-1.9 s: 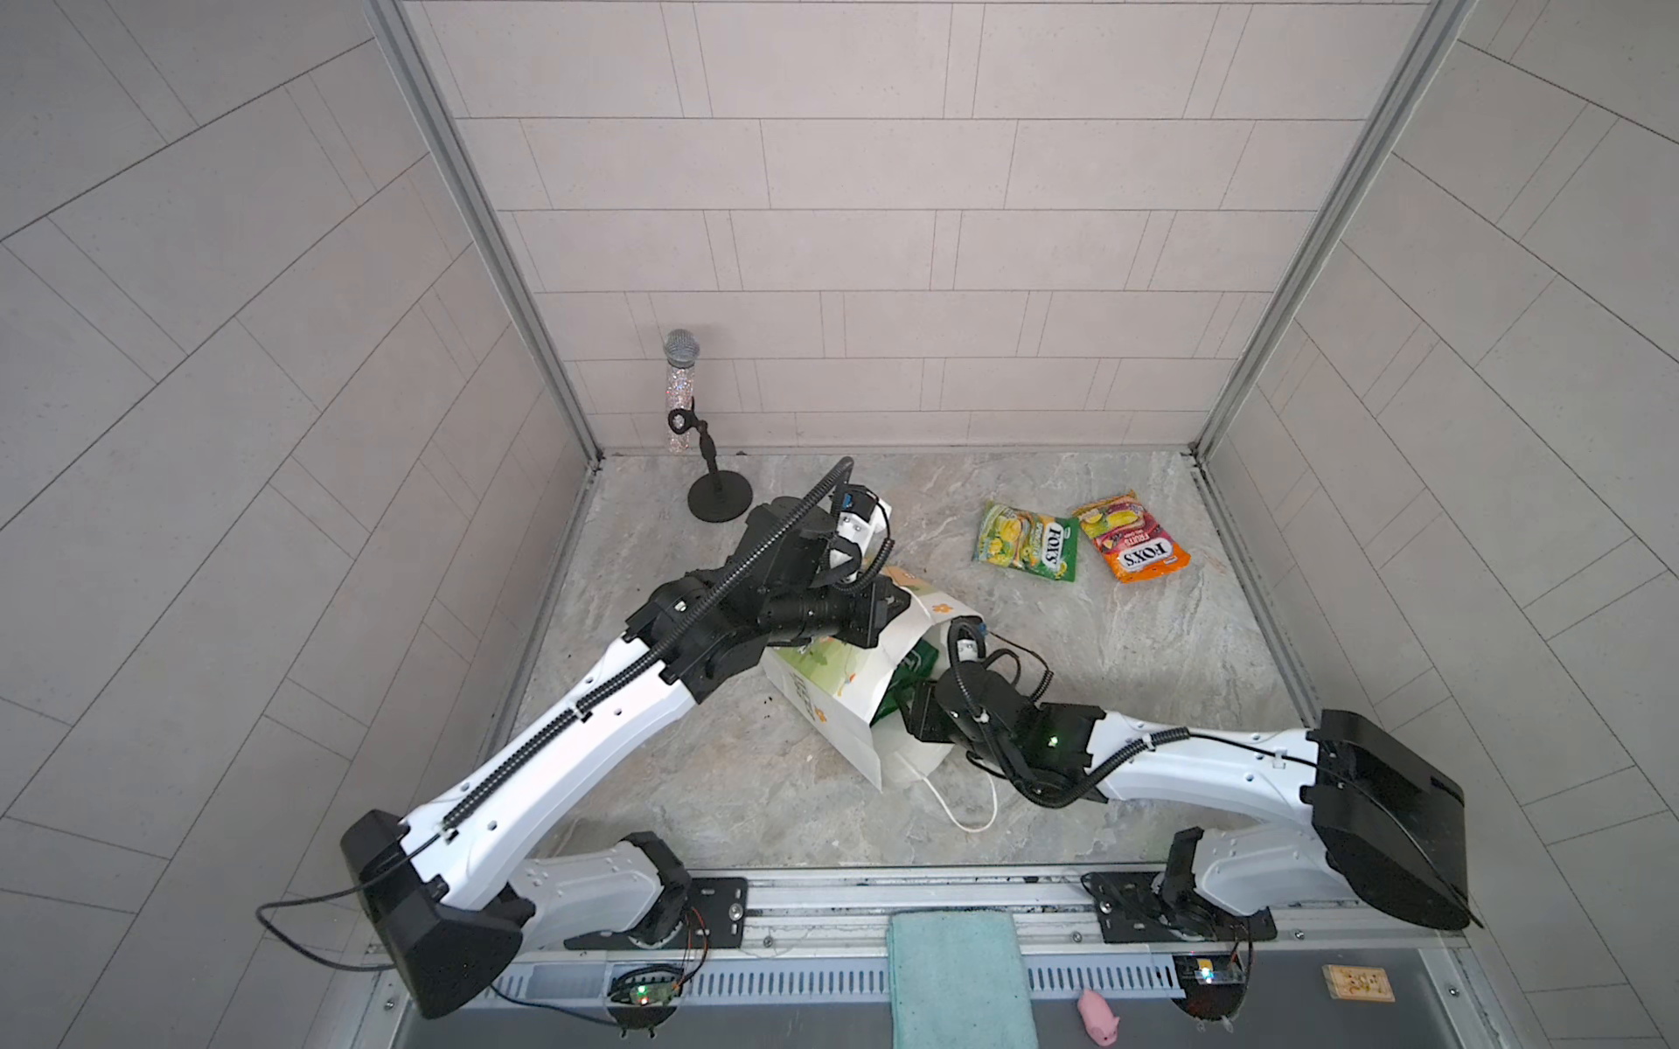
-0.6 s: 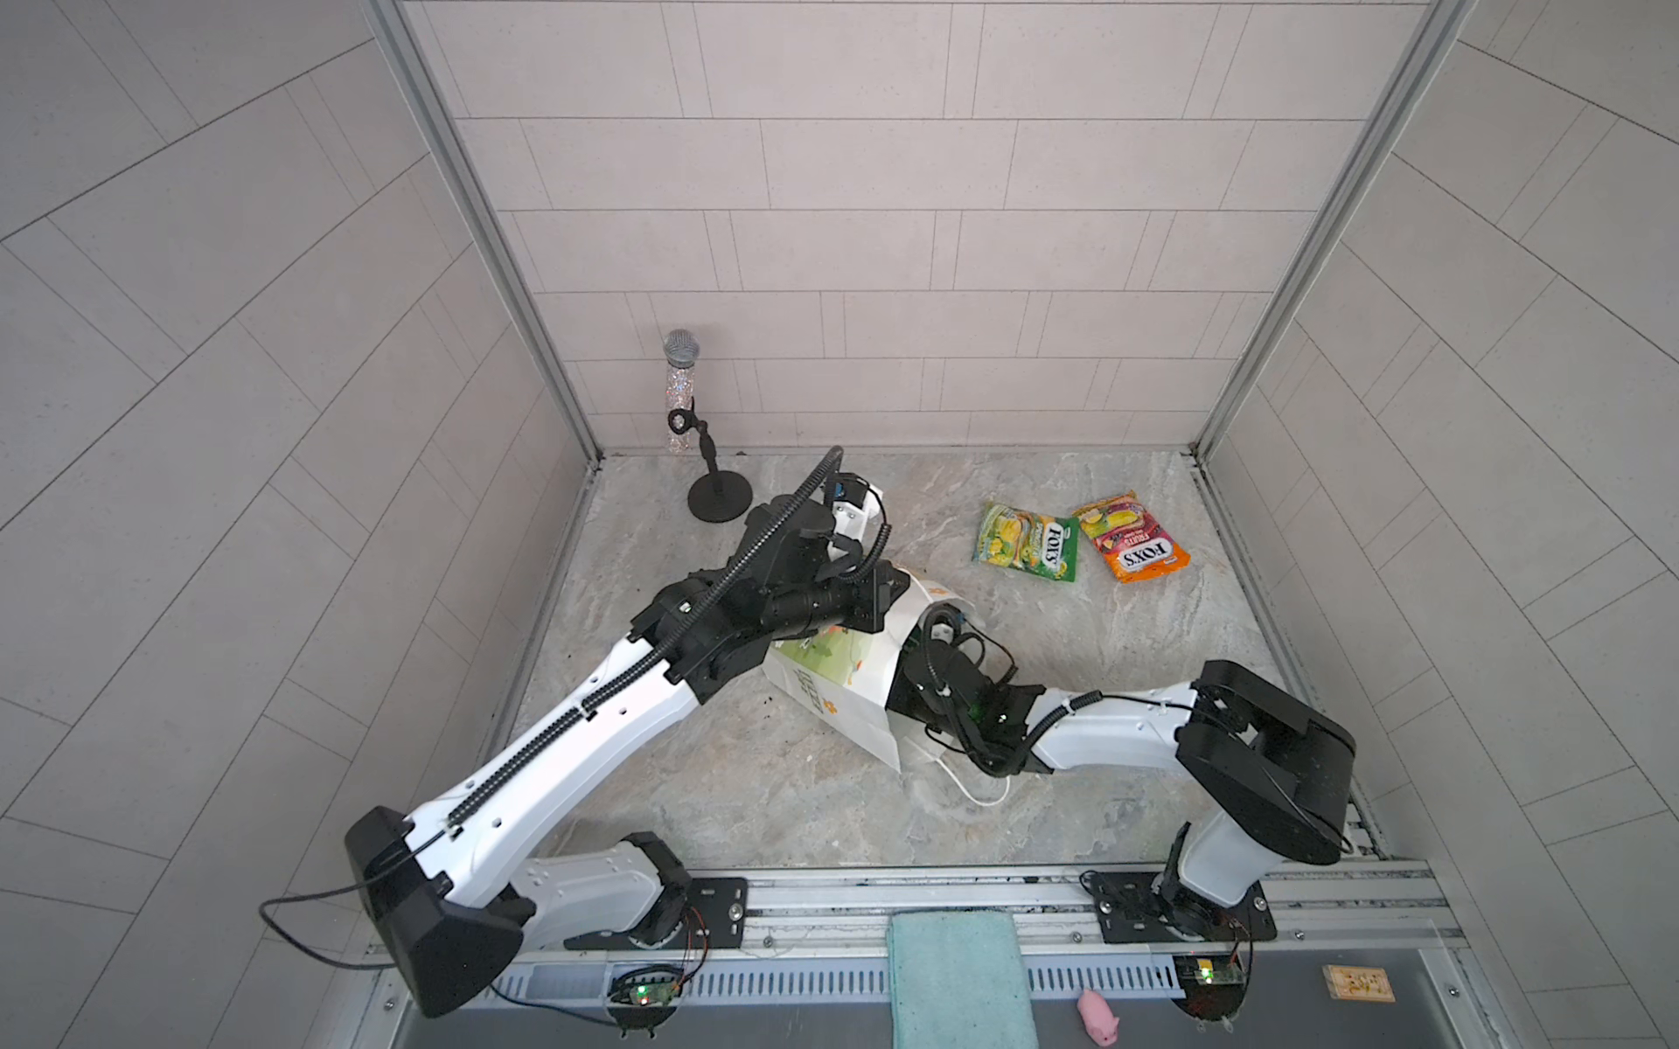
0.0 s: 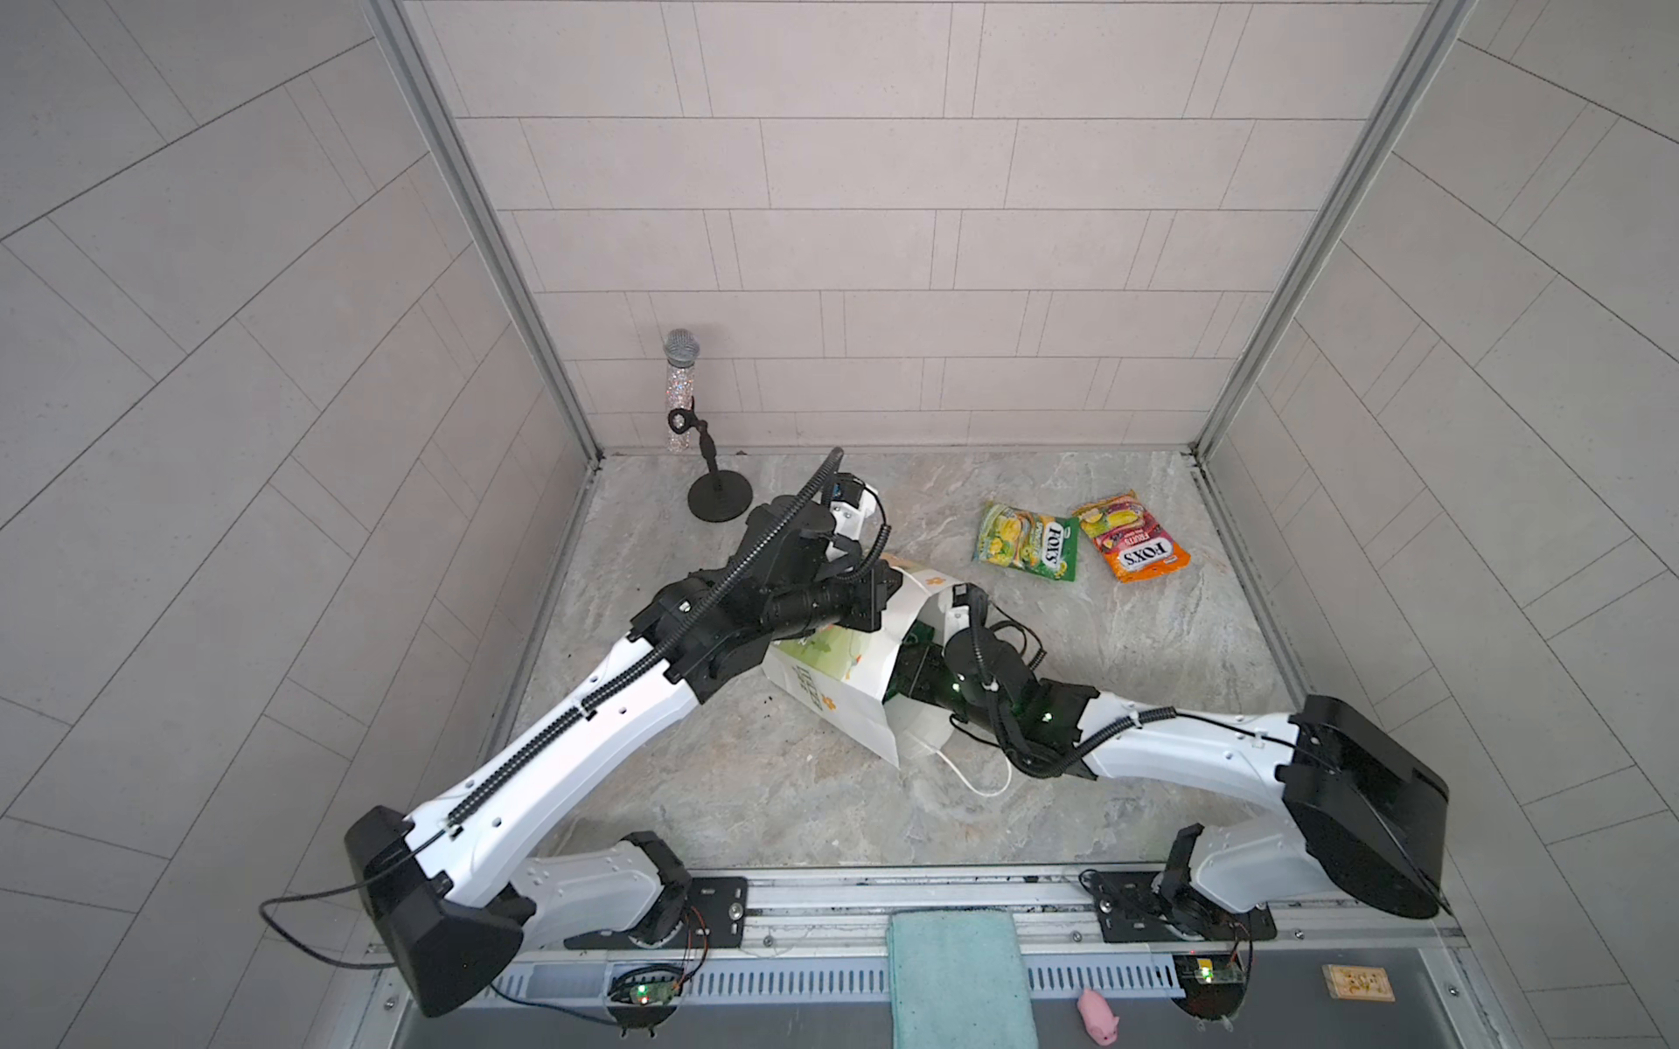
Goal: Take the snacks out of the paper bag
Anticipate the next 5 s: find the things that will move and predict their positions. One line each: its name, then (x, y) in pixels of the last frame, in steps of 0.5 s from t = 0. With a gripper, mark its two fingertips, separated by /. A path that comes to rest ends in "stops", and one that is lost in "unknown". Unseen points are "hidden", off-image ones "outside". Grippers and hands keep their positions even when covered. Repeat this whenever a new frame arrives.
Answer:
yellow-green candy packet: (892, 661) (918, 671) (979, 650) (1071, 635) (1077, 649) (1027, 626) (1013, 621) (1021, 628) stops
right gripper: (897, 663)/(897, 671) (937, 656)/(937, 663) (1000, 634)/(1000, 642) (1086, 613)/(1086, 620) (1086, 623)/(1086, 631) (1041, 597)/(1041, 605) (1039, 598)/(1039, 606) (1056, 605)/(1056, 613) (1070, 597)/(1070, 620) (1046, 606)/(1052, 626) (979, 677)/(986, 695)

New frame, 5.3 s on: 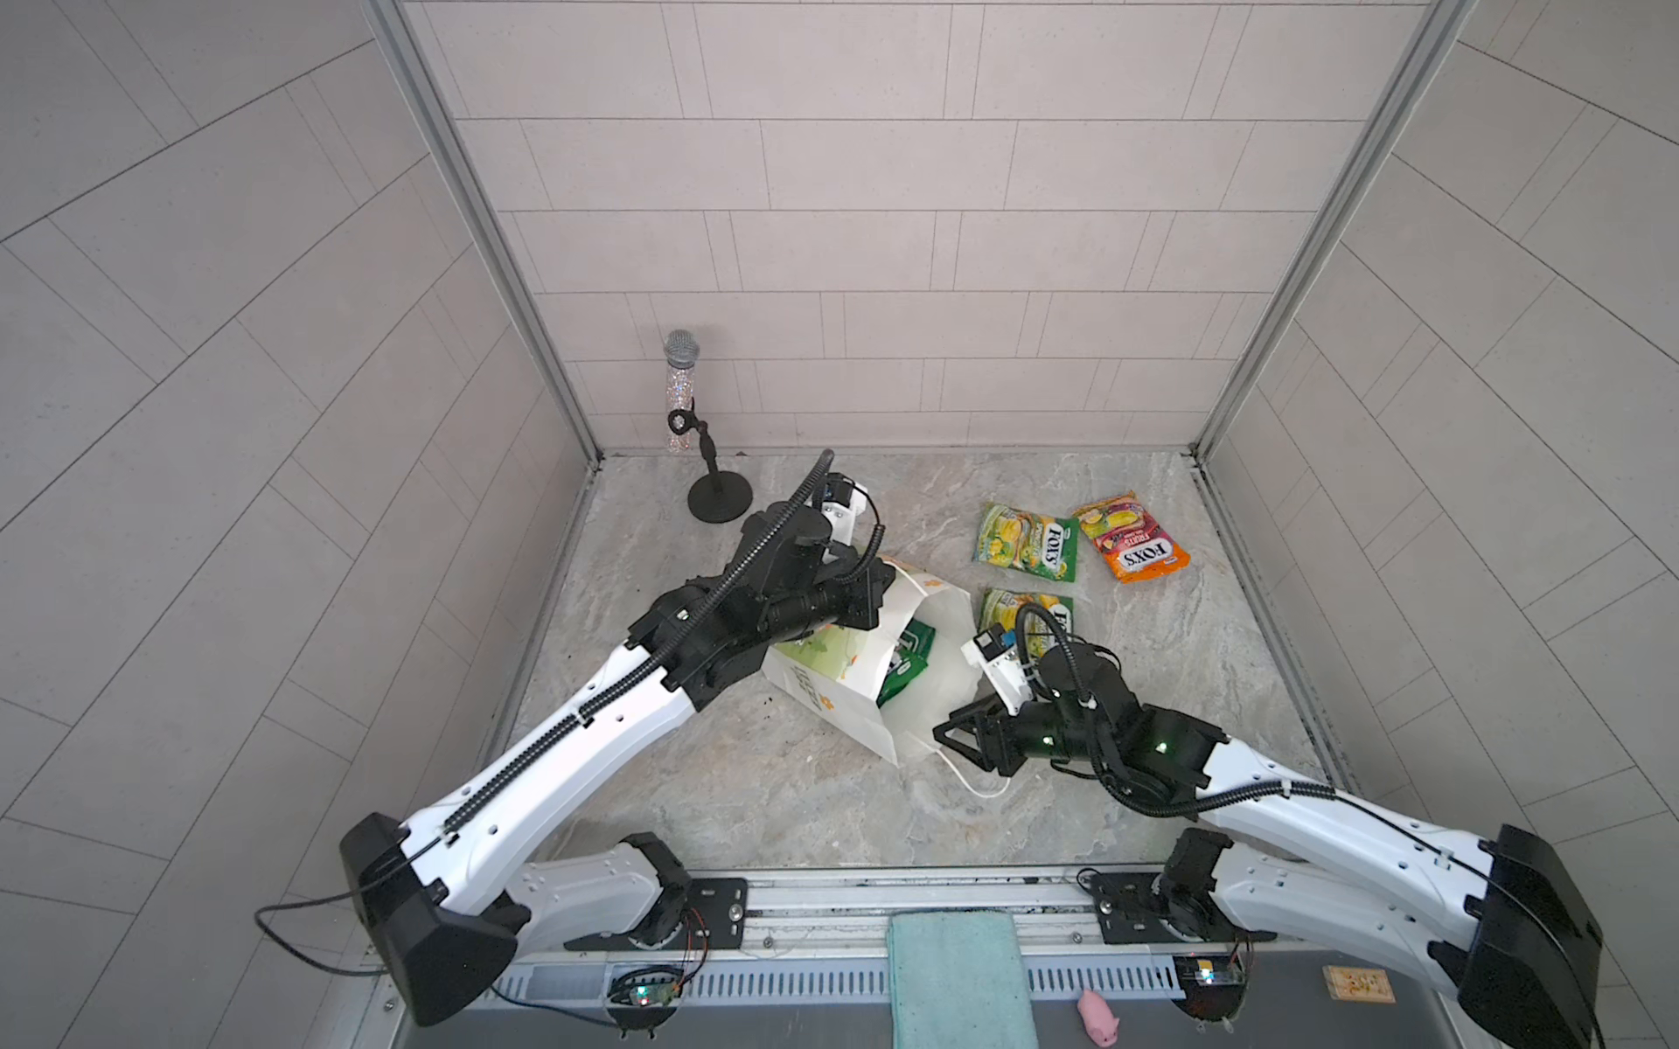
right gripper: (937, 724)/(942, 742) (910, 696)/(916, 718) (895, 673)/(900, 699) (887, 663)/(891, 691) (879, 659)/(882, 688) (870, 660)/(873, 687) (866, 659)/(868, 686) (867, 660)/(870, 686) (867, 659)/(869, 684) (865, 655)/(867, 677) (864, 650)/(864, 669)

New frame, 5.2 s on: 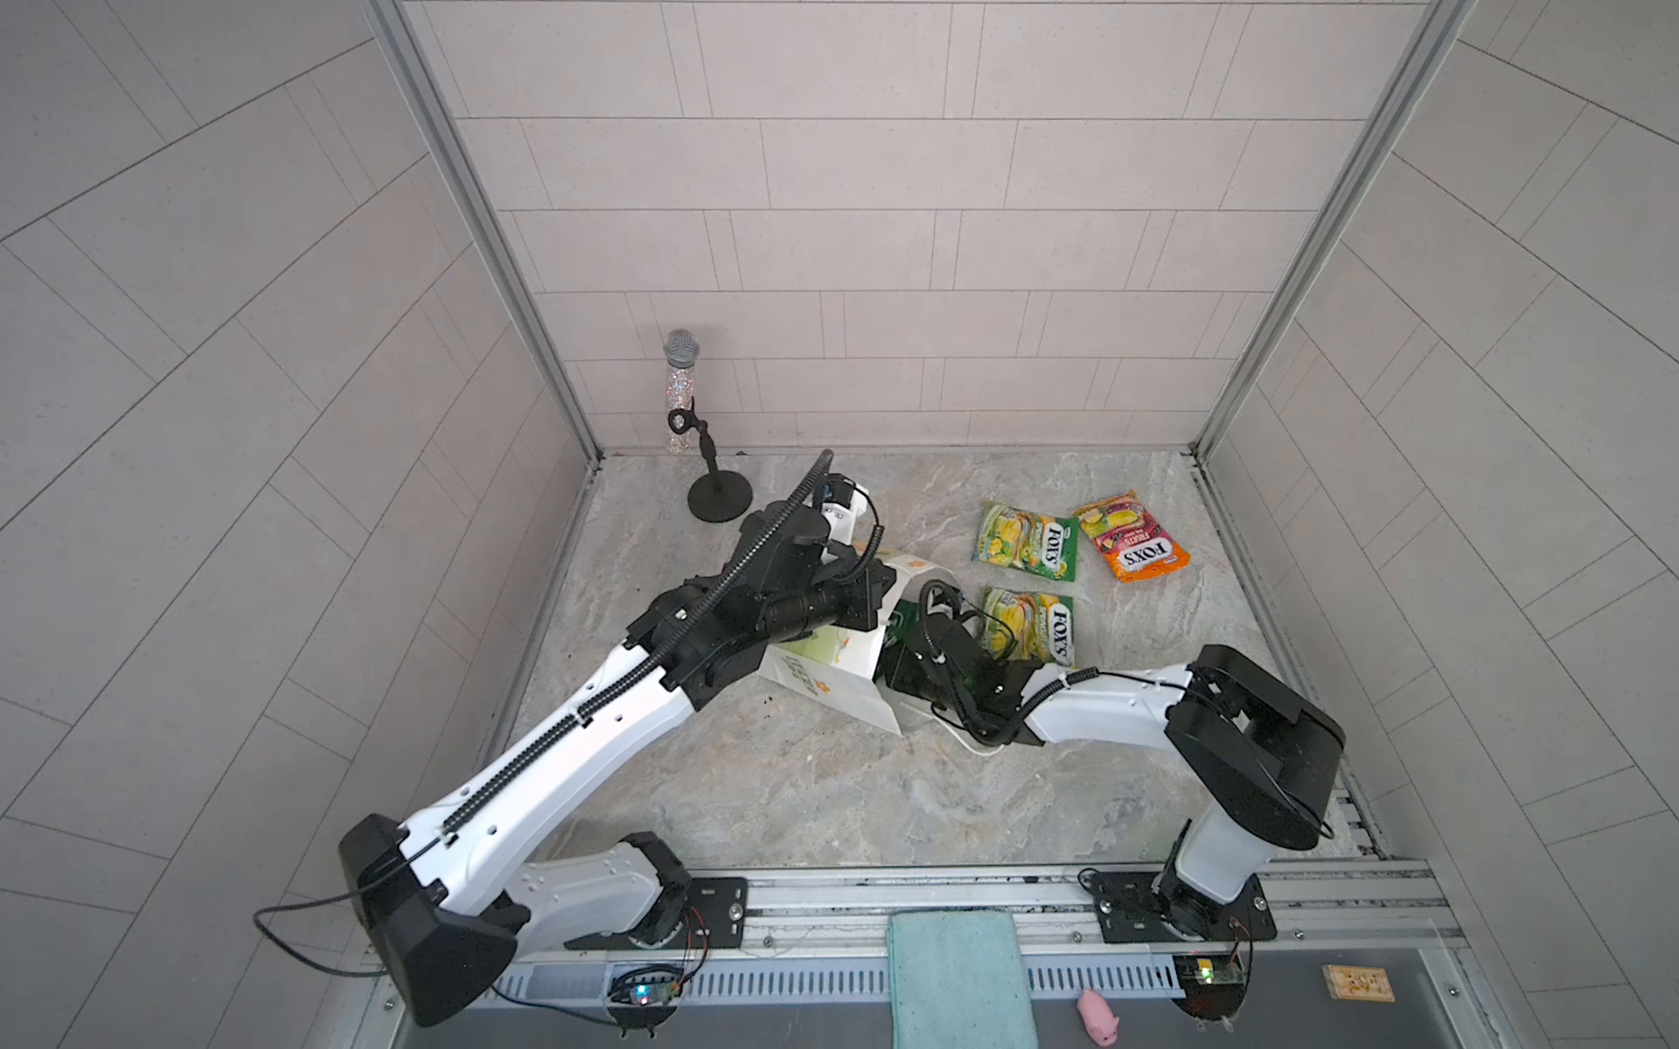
yellow-green candy packet: hidden hidden hidden hidden hidden (905, 627) (913, 635) (919, 638) (932, 635) (937, 666) (914, 677)
dark green chip bag: (876, 637) (876, 637) (876, 637) (874, 632) (871, 627) (881, 627) (887, 632) (887, 635) (888, 642) (895, 669) (880, 674)
right gripper: (863, 648)/(863, 666) (863, 648)/(863, 666) (866, 648)/(866, 663) (874, 645)/(874, 657) (881, 643)/(881, 650) (915, 632)/(915, 640) (931, 614)/(931, 622) (943, 618)/(943, 626) (972, 599)/(972, 607) (1033, 564)/(1033, 572) (996, 637)/(1002, 650)

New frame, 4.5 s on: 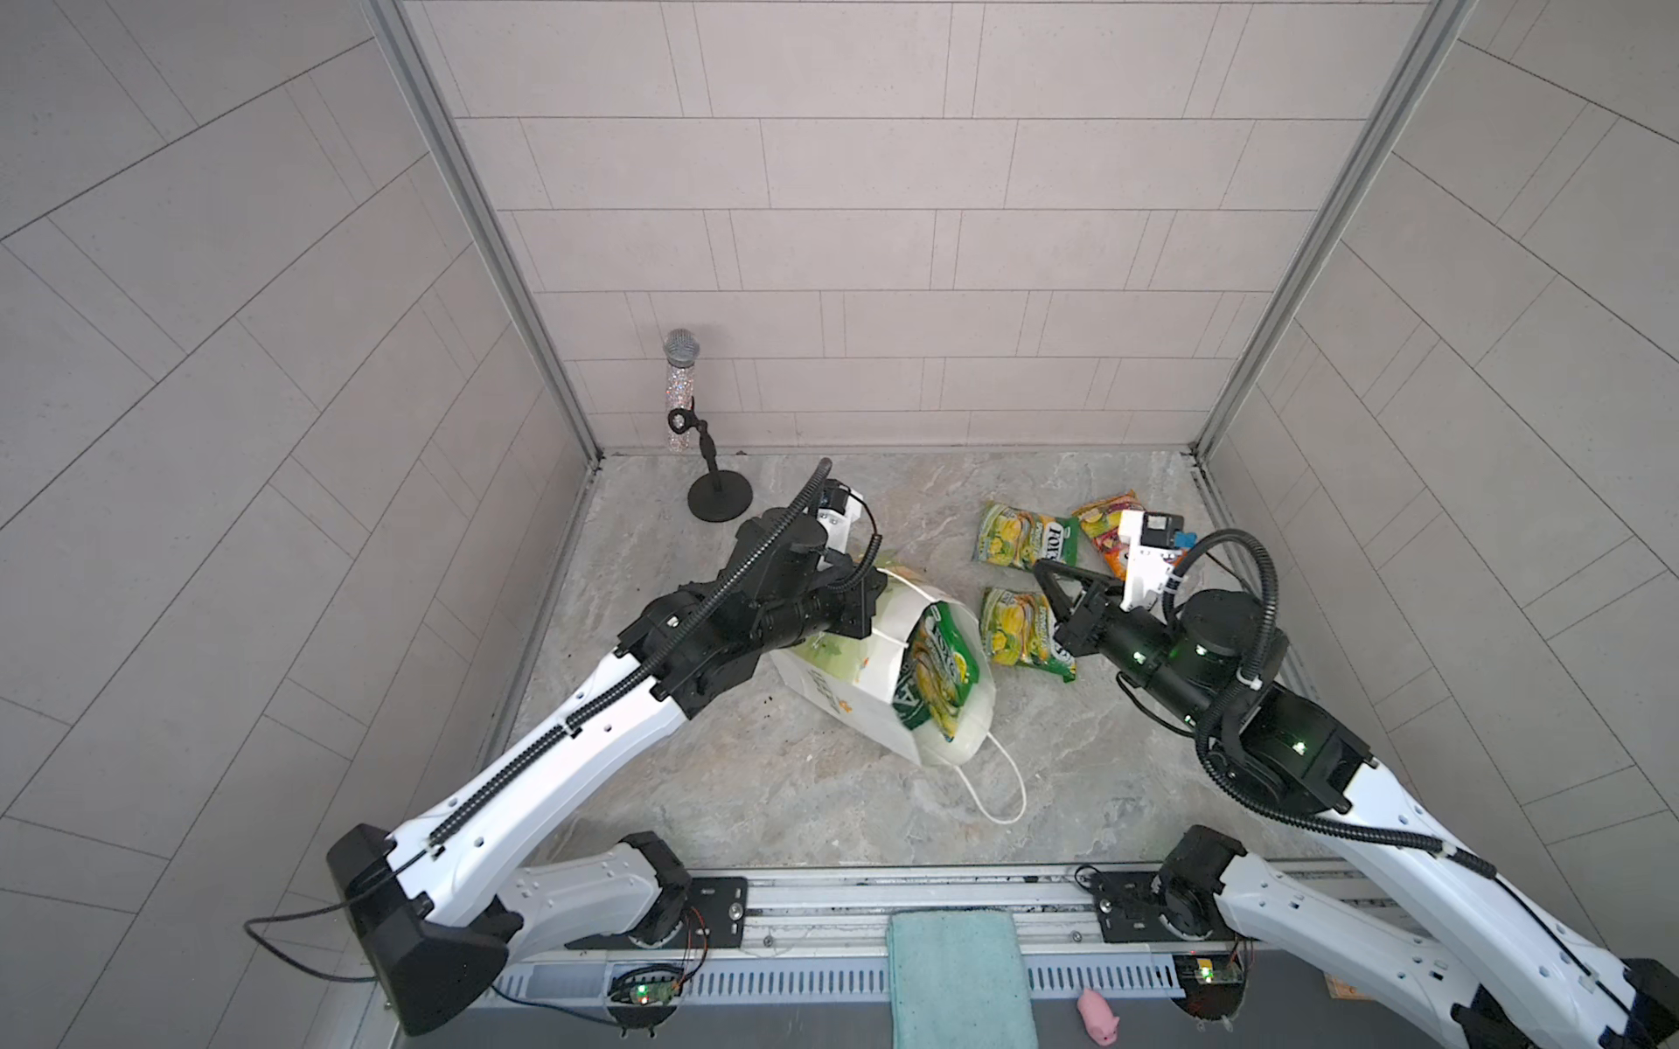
white paper bag: (884, 663) (869, 667) (867, 662) (874, 650) (874, 650) (874, 648) (876, 631) stops
yellow-green candy packet: (937, 666) (914, 677) (916, 668) (934, 645) (931, 645) (929, 643) (998, 604) (1117, 593) (1128, 617) (1131, 626) (1133, 638)
dark green chip bag: (895, 669) (880, 674) (878, 668) (884, 653) (884, 653) (881, 650) (875, 636) stops
left gripper: (887, 574)/(887, 582) (892, 569)/(892, 577) (903, 562)/(903, 569) (918, 553)/(918, 561) (921, 551)/(921, 559) (908, 545)/(908, 553) (892, 538)/(892, 546) (893, 541)/(893, 549) (900, 546)/(900, 554) stops
right gripper: (1034, 564)/(1034, 572) (996, 637)/(1002, 650) (969, 666)/(979, 685) (950, 666)/(963, 690) (934, 635)/(942, 658) (939, 629)/(939, 637) (1017, 609)/(1017, 617) (1128, 596)/(1128, 604) (1151, 614)/(1151, 622) (1154, 630)/(1155, 639) (1124, 605)/(1134, 621)

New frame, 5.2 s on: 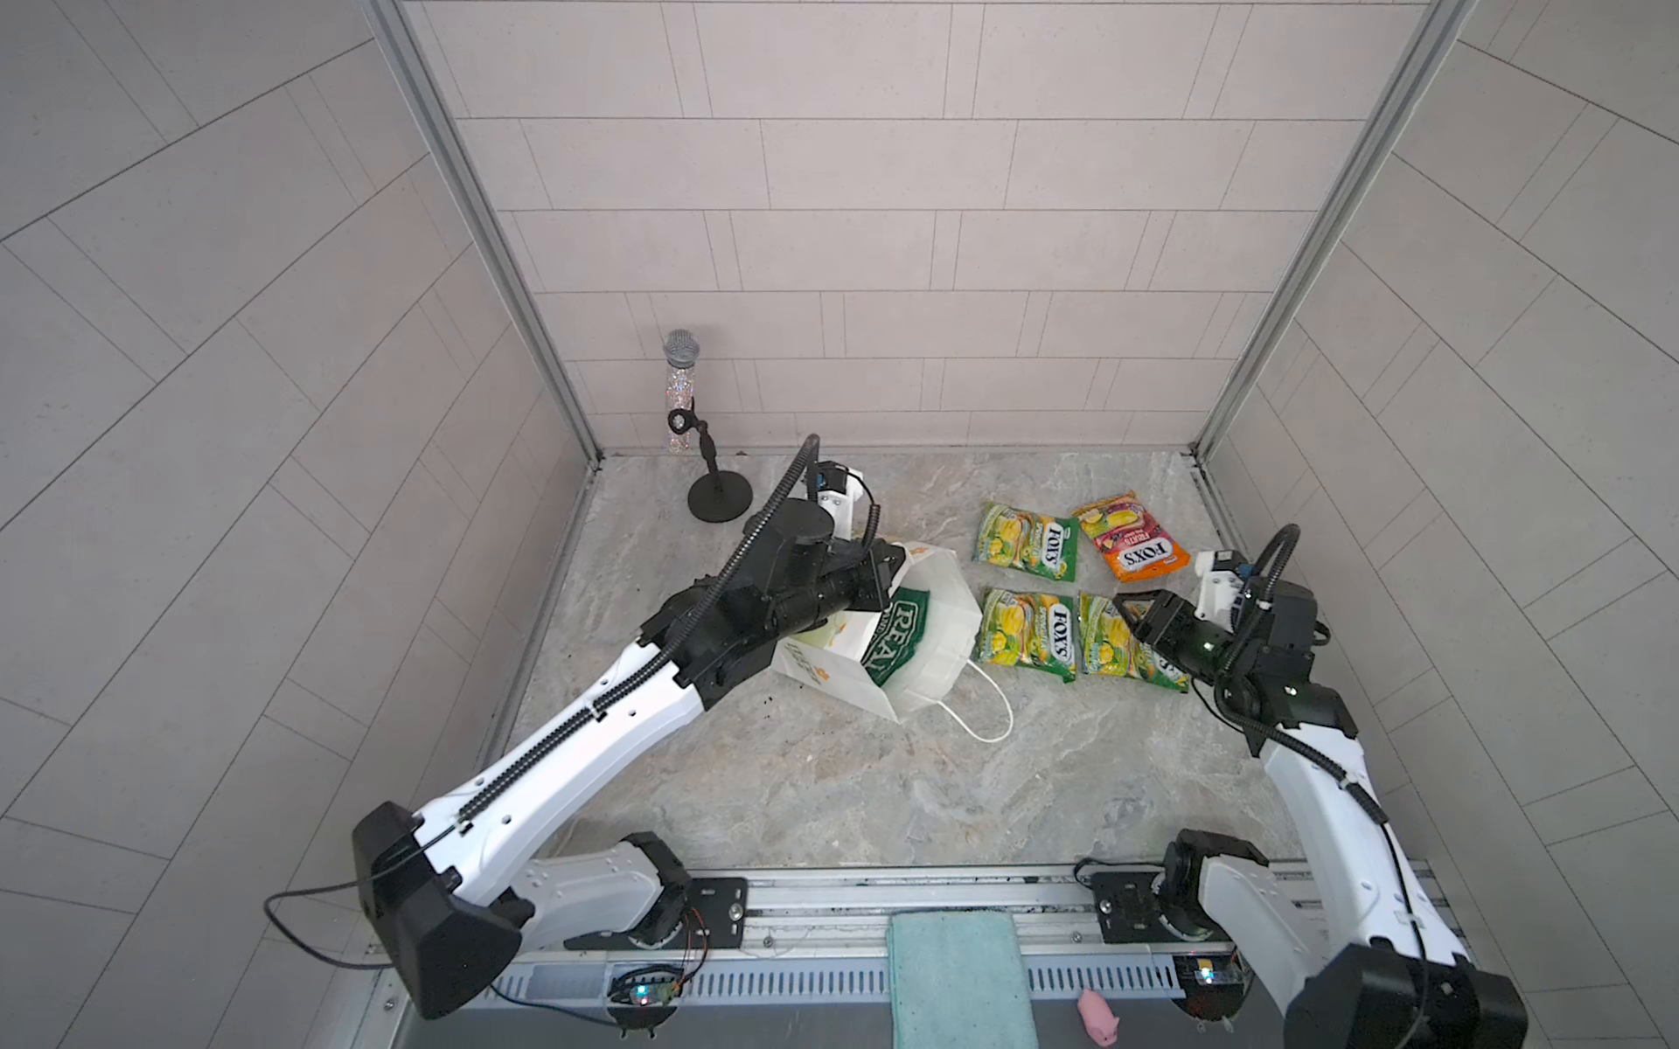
dark green chip bag: (879, 632) (877, 630) (876, 629) (876, 629) (876, 630) (876, 632) (879, 632) (882, 632) (889, 628) (887, 618) (872, 598)
left gripper: (905, 551)/(905, 559) (903, 545)/(903, 552) (902, 543)/(902, 551) (903, 543)/(903, 551) (906, 543)/(906, 551) (912, 543)/(912, 551) (914, 544)/(914, 552) (915, 546)/(915, 554) (895, 546)/(895, 554) (863, 543)/(863, 551) (826, 542)/(826, 549)
right gripper: (1112, 595)/(1125, 614) (983, 637)/(994, 653) (927, 650)/(937, 671) (895, 650)/(902, 677) (893, 636)/(898, 664) (885, 632)/(888, 653) (889, 632)/(890, 644) (896, 629)/(896, 637) (906, 617)/(906, 625) (902, 600)/(902, 608) (871, 569)/(871, 577)

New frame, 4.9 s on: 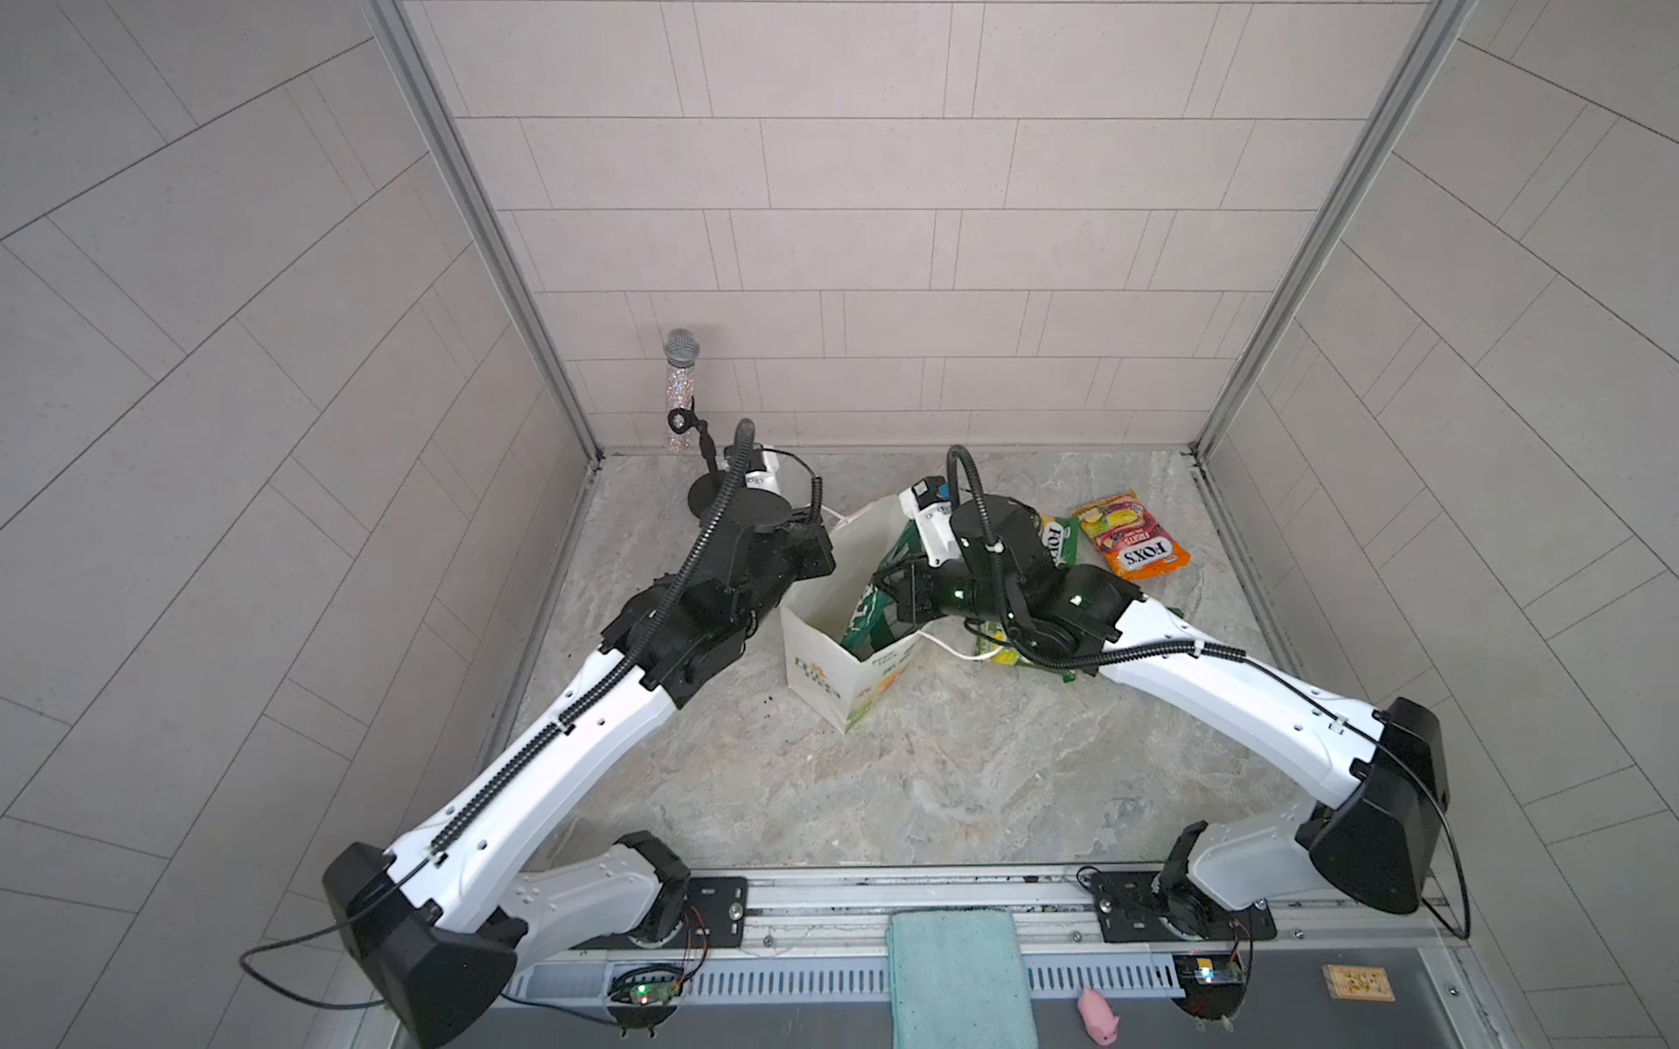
white paper bag: (855, 616) (845, 616) (842, 618) (845, 613) (856, 606) (847, 593) (829, 590) (795, 577) (746, 579) (724, 586) (727, 585)
dark green chip bag: (876, 603) (865, 576) (862, 548) (871, 511) (906, 450) (979, 406) (1081, 448) (1010, 524) (955, 571) (913, 604) (926, 632)
left gripper: (829, 543)/(829, 551) (820, 542)/(820, 550) (814, 546)/(814, 554) (804, 548)/(804, 555) (797, 544)/(797, 552) (779, 538)/(779, 545) (737, 532)/(737, 540) (714, 519)/(714, 527) (667, 526)/(667, 534) (657, 511)/(663, 540) (669, 501)/(672, 543)
right gripper: (879, 577)/(879, 585) (861, 538)/(861, 545) (860, 498)/(860, 506) (878, 452)/(878, 459) (921, 379)/(921, 386) (1002, 317)/(1002, 325) (1094, 396)/(1094, 404) (1034, 467)/(1034, 475) (953, 508)/(953, 516) (924, 555)/(924, 563) (955, 574)/(960, 580)

